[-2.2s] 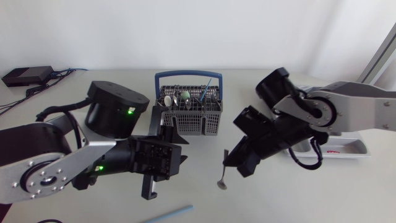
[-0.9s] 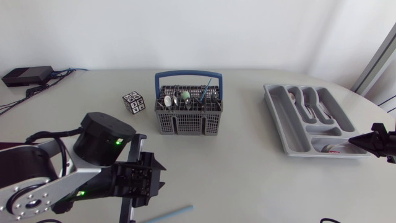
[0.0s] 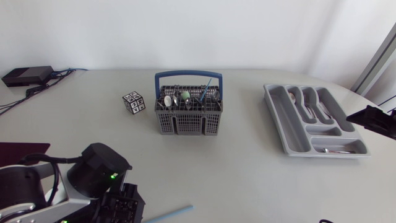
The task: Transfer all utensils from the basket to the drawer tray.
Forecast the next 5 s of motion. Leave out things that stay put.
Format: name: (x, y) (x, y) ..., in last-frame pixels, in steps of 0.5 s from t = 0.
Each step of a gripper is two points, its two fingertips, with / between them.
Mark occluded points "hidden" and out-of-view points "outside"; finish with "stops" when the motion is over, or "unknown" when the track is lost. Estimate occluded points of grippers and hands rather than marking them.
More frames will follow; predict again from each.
light blue straw: (165, 216) (165, 216) (166, 219) (172, 209) (192, 196) (206, 189) (215, 183) (225, 178) (279, 126) (291, 117) (290, 124)
robot's left gripper: (144, 203)/(141, 218) (146, 222)/outside (152, 221)/outside (155, 211)/(155, 212) (176, 190)/(176, 191) (190, 180)/(190, 181) (195, 172)/(194, 176) (196, 148)/(194, 167) (172, 93)/(185, 116) (165, 84)/(181, 102) (152, 82)/(169, 96)
robot's right gripper: (343, 120)/(363, 129) (304, 132)/(326, 134) (298, 136)/(320, 137) (261, 158)/(278, 141) (222, 193)/(230, 165) (215, 201)/(221, 183) (217, 188)/(217, 187) (229, 189)/(229, 189) (281, 135)/(282, 135) (292, 130)/(292, 130) (279, 125)/(295, 126)

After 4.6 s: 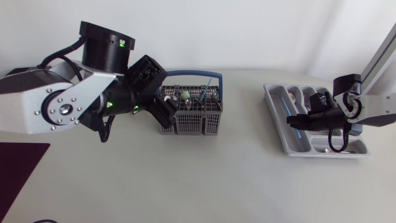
light blue straw: (291, 117) (290, 126) stops
shiny metal teaspoon: (213, 107) (213, 107) hidden hidden hidden hidden hidden hidden hidden (287, 122) (308, 133)
robot's left gripper: (162, 84)/(178, 102) (149, 82)/(166, 96) (143, 80)/(160, 93) (142, 86)/(157, 98) (141, 85)/(157, 97) (141, 85)/(157, 98) (141, 84)/(157, 97) (148, 84)/(164, 98) (150, 84)/(166, 99) (150, 86)/(166, 101) (154, 88)/(168, 101)
robot's right gripper: (290, 127)/(292, 127) (275, 124)/(294, 125) (237, 119)/(259, 109) (213, 106)/(227, 98) (217, 108)/(226, 102) (220, 109)/(222, 107) (220, 105)/(220, 105) (224, 87)/(225, 87) (248, 89)/(248, 89) (303, 113)/(303, 113) (333, 137)/(333, 137)

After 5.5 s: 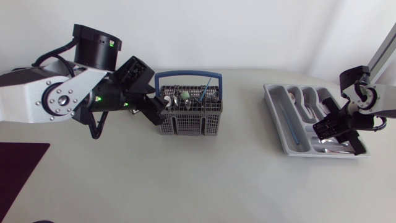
round-bowled metal spoon: hidden hidden (164, 110) (164, 110) (164, 110) (164, 110) (163, 100) (170, 90) (192, 101) (211, 115) (216, 116)
robot's left gripper: (156, 89)/(170, 103) (154, 89)/(168, 103) (149, 86)/(157, 105) (160, 100)/(157, 117) (162, 93)/(157, 107) (164, 94)/(158, 108) (163, 82)/(157, 99) (148, 48)/(149, 71) (183, 87)/(183, 87) (200, 99)/(200, 99) (203, 100)/(203, 100)
robot's right gripper: (334, 138)/(332, 134) (325, 122)/(322, 107) (282, 122)/(288, 101) (254, 147)/(261, 125) (244, 154)/(250, 131) (246, 156)/(252, 133) (244, 162)/(249, 138) (238, 149)/(247, 123) (231, 140)/(248, 117) (218, 125)/(231, 109) (210, 118)/(214, 114)

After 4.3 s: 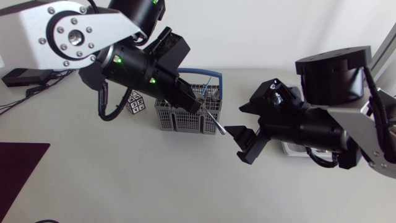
round-bowled metal spoon: (210, 115) (214, 115) (218, 116) (220, 120) (269, 129) (312, 140) (326, 146) (329, 148) stops
robot's left gripper: (195, 99)/(195, 99) (202, 100)/(202, 100) (203, 102)/(203, 102) (201, 99)/(201, 99) (178, 54)/(178, 54) (176, 70)/(176, 70) (179, 85)/(179, 85) (180, 95)/(180, 95) (177, 88)/(177, 88) (168, 87)/(168, 87) (176, 97)/(176, 97)
robot's right gripper: (224, 130)/(240, 110) (210, 121)/(218, 112) (211, 114)/(212, 114) (210, 119)/(210, 119) (258, 131)/(258, 131) (302, 143)/(302, 143) (328, 146)/(327, 144) (328, 147)/(329, 135) (310, 136)/(316, 117) (294, 142)/(301, 122) (292, 145)/(299, 124)

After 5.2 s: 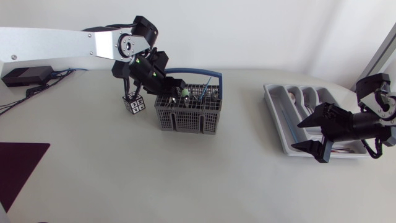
white spoon: (170, 107) (170, 107) (170, 107) (170, 107) (170, 107) (170, 107) (164, 93) (175, 90) (187, 92) (201, 113) (215, 135)
robot's left gripper: (175, 96)/(175, 96) (166, 76)/(166, 76) (162, 86)/(162, 86) (167, 95)/(167, 95) (170, 97)/(170, 97) (170, 97)/(170, 97) (162, 83)/(162, 83) (153, 64)/(153, 64) (190, 90)/(190, 90) (218, 136)/(218, 136) (223, 140)/(223, 141)
robot's right gripper: (290, 148)/(297, 128) (287, 154)/(294, 133) (286, 155)/(292, 134) (285, 157)/(291, 136) (284, 158)/(290, 137) (277, 158)/(282, 136) (263, 159)/(269, 135) (256, 152)/(264, 127) (244, 152)/(252, 125) (232, 155)/(236, 127) (222, 156)/(222, 144)

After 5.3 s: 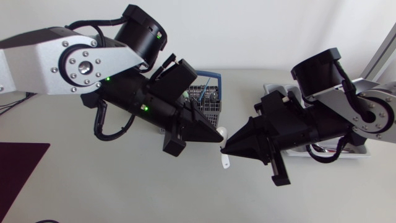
white spoon: (223, 147) (222, 150) (273, 139) (324, 128) (336, 139) (333, 147) (332, 147) (332, 147) (331, 147) hidden hidden
robot's left gripper: (223, 141)/(223, 141) (220, 113)/(227, 129) (181, 86)/(194, 92) (168, 92)/(181, 95) (163, 96)/(177, 99) (161, 97)/(174, 98) (166, 96)/(179, 97) (172, 98)/(176, 98) (178, 96)/(179, 96) (174, 93)/(175, 93) (162, 73)/(162, 73)
robot's right gripper: (220, 153)/(220, 150) (219, 154)/(219, 153) (266, 138)/(266, 138) (321, 132)/(321, 132) (332, 143)/(333, 141) (332, 150)/(343, 130) (312, 143)/(324, 119) (286, 143)/(296, 118) (262, 138)/(271, 111) (248, 143)/(255, 117) (241, 141)/(248, 115)

